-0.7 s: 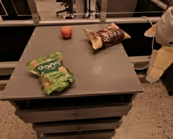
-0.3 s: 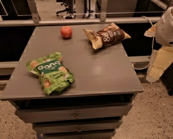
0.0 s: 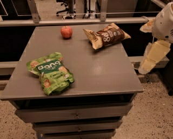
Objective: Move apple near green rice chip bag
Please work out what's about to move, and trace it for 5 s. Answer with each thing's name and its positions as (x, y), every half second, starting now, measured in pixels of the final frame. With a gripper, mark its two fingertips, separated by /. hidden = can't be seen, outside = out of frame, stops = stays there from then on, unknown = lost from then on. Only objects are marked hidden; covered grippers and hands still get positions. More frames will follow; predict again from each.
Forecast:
robot gripper: (142, 72)/(141, 29) (127, 58)/(130, 22) (117, 53)/(124, 20) (108, 51)/(117, 19) (93, 47)/(106, 19) (83, 42)/(98, 19) (82, 40)/(97, 18) (80, 41)/(94, 21) (75, 39)/(89, 21) (70, 37)/(83, 21) (66, 39)/(79, 23)

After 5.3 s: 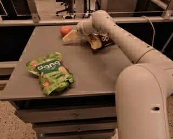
red apple: (66, 32) (66, 32) (65, 32) (66, 29) (65, 31) (67, 38) (67, 42) (66, 46) (66, 50) (67, 50) (67, 51)
robot gripper: (64, 40)/(76, 24) (62, 37)/(70, 27) (60, 36)/(66, 28) (61, 33)/(67, 25) (61, 36)/(67, 27) (63, 43)/(68, 33) (63, 48)/(68, 37) (62, 52)/(68, 41) (62, 56)/(67, 44) (62, 57)/(68, 45) (62, 62)/(76, 41)

